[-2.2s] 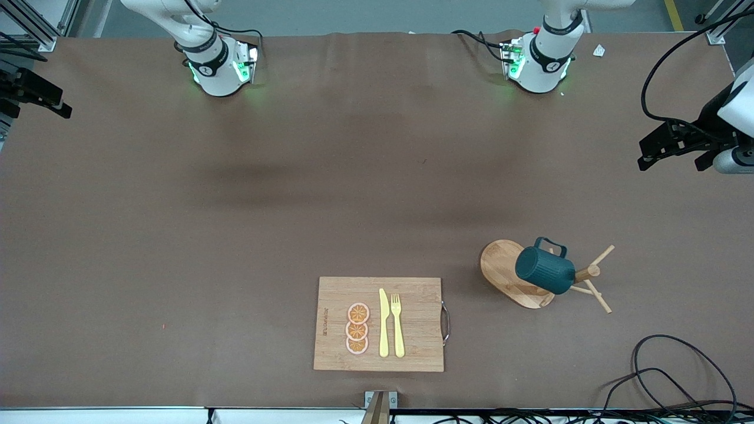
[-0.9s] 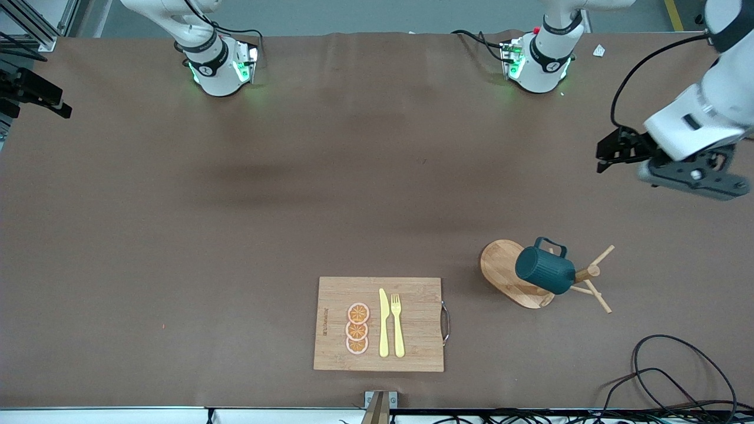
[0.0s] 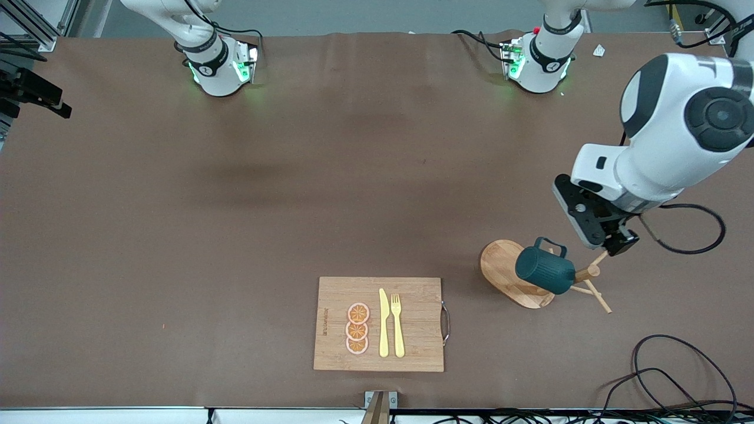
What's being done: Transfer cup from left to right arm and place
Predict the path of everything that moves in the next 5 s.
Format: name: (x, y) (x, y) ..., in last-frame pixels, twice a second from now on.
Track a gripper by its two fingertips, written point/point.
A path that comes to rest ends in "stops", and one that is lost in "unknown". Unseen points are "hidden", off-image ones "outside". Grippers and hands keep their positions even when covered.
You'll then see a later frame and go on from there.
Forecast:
dark teal mug: (544, 267) (544, 267) (544, 267) (544, 267) (544, 267) (544, 267) (543, 267) (536, 267) (523, 265) (502, 254) (475, 240)
robot's left gripper: (571, 206)/(595, 246) (566, 232)/(569, 273) (566, 252)/(563, 290) (570, 257)/(568, 295) (565, 259)/(563, 296) (555, 260)/(553, 297) (552, 262)/(550, 296) (550, 263)/(549, 296) (532, 258)/(530, 292) (525, 248)/(524, 283) (493, 228)/(487, 262)

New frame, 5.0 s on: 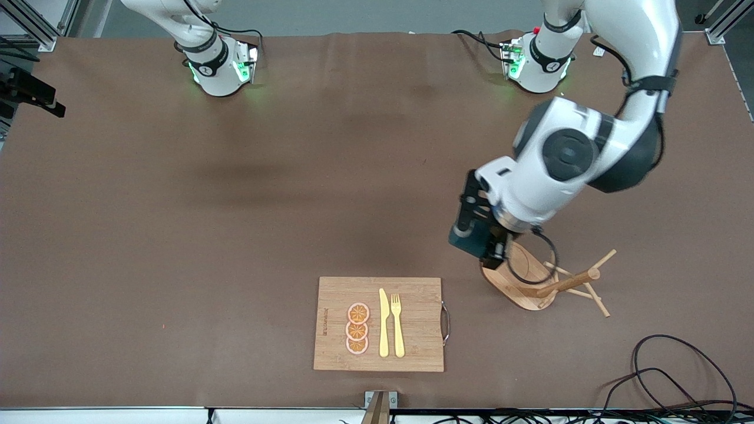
dark teal mug: (474, 239) (417, 210) (387, 196) (382, 189) (380, 185) (377, 182) (374, 179) (370, 176) (367, 174) (358, 162) (357, 158)
robot's left gripper: (491, 227)/(485, 261) (434, 202)/(423, 230) (391, 184)/(376, 203) (396, 188)/(375, 203) (386, 171)/(363, 183) (385, 172)/(362, 184) (387, 178)/(365, 189) (382, 174)/(359, 184) (380, 170)/(354, 180) (371, 157)/(345, 167) (369, 150)/(343, 161)
robot's right gripper: (15, 114)/(63, 113) (14, 115)/(63, 114) (14, 115)/(63, 114) (9, 114)/(59, 113) (25, 137)/(71, 137) (36, 184)/(77, 186) (56, 198)/(95, 201) (96, 208)/(133, 215) (120, 211)/(154, 221) (140, 209)/(173, 223) (153, 212)/(185, 227)

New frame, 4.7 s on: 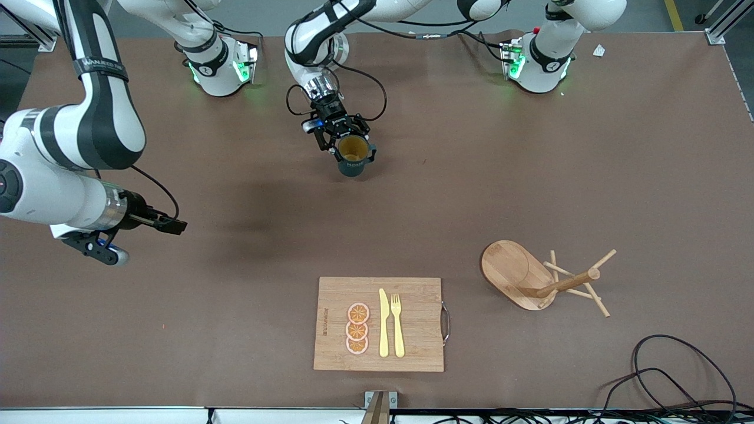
dark teal mug: (353, 155) (361, 161) (369, 170) (369, 171) (368, 171) (366, 172) stops
robot's left gripper: (367, 150)/(342, 160) (373, 154)/(348, 165) (382, 164)/(358, 175) (382, 164)/(358, 175) (382, 164)/(358, 175) (379, 167)/(353, 179) (377, 173)/(351, 185) (372, 167)/(347, 178) (366, 159)/(341, 170) (362, 143)/(336, 155) (376, 151)/(352, 168)
robot's right gripper: (151, 211)/(183, 226) (153, 212)/(185, 227) (154, 212)/(185, 227) (155, 212)/(186, 227) (155, 213)/(186, 228) (155, 213)/(186, 228) (156, 213)/(187, 228) (156, 213)/(187, 228) (158, 213)/(189, 228) (179, 213)/(208, 231) (201, 213)/(228, 234)

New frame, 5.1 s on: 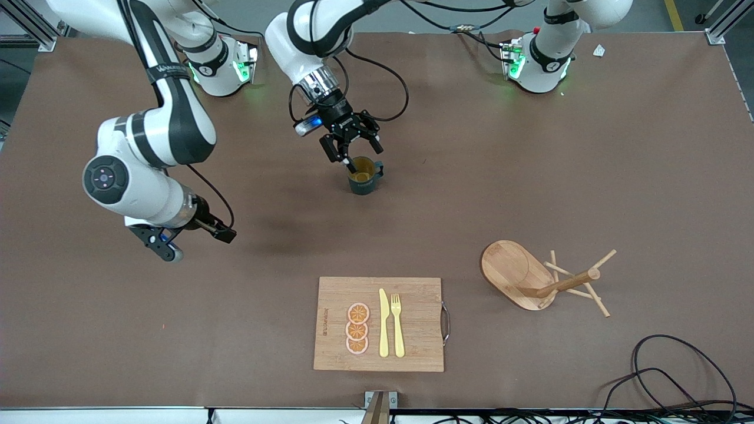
dark teal mug: (364, 175) (364, 175) (364, 175) (364, 175) (364, 175) (364, 175) (364, 174) (363, 176) (332, 183) (287, 191) (225, 200)
robot's left gripper: (380, 154)/(357, 172) (409, 178)/(390, 202) (451, 205)/(448, 237) (519, 222)/(541, 261) (570, 205)/(612, 238) (602, 179)/(651, 203) (612, 178)/(663, 195) (619, 154)/(668, 161) (632, 142)/(682, 141) (627, 147)/(678, 146) (618, 145)/(669, 146)
robot's right gripper: (206, 213)/(232, 234) (223, 209)/(245, 233) (291, 184)/(306, 212) (329, 157)/(340, 186) (345, 145)/(354, 173) (353, 143)/(362, 169) (359, 152)/(364, 166) (361, 162)/(361, 163) (340, 174)/(342, 175) (280, 191)/(282, 191) (209, 206)/(210, 205)

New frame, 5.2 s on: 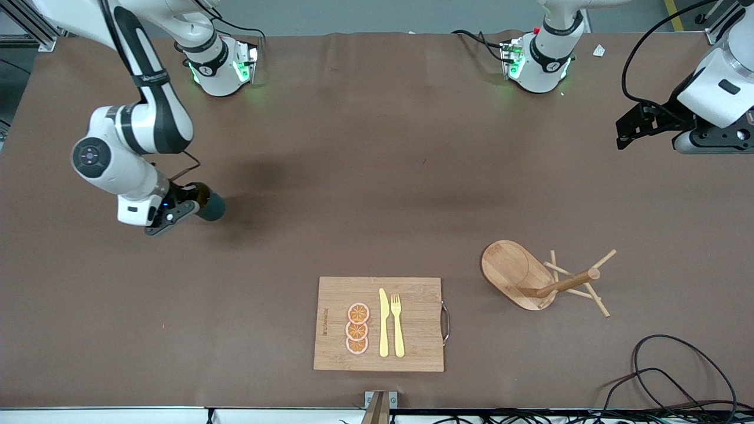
dark teal mug: (204, 203) (172, 208) stops
robot's right gripper: (189, 210)/(191, 209) (156, 219)/(157, 217) (160, 219)/(161, 217) (156, 223)/(164, 214) (132, 222)/(157, 199) (103, 204)/(141, 192) (67, 189)/(111, 185) (43, 179)/(88, 177) (42, 181)/(86, 180) (46, 167)/(91, 165) (42, 146)/(89, 143)

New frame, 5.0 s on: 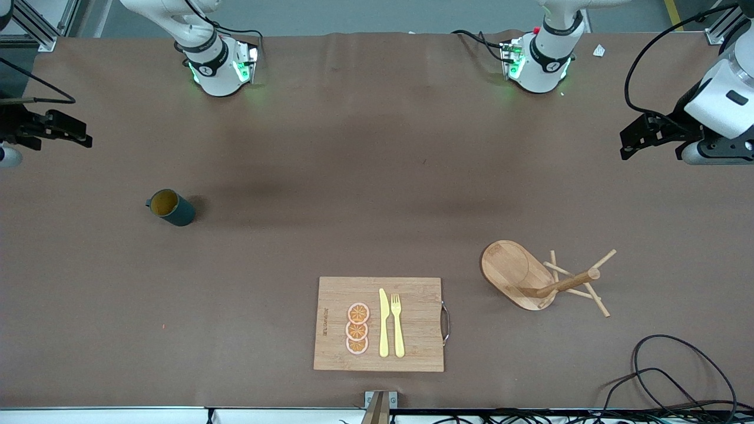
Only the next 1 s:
robot's right gripper: (42, 145)/(89, 143) (34, 133)/(83, 130) (23, 125)/(71, 123)

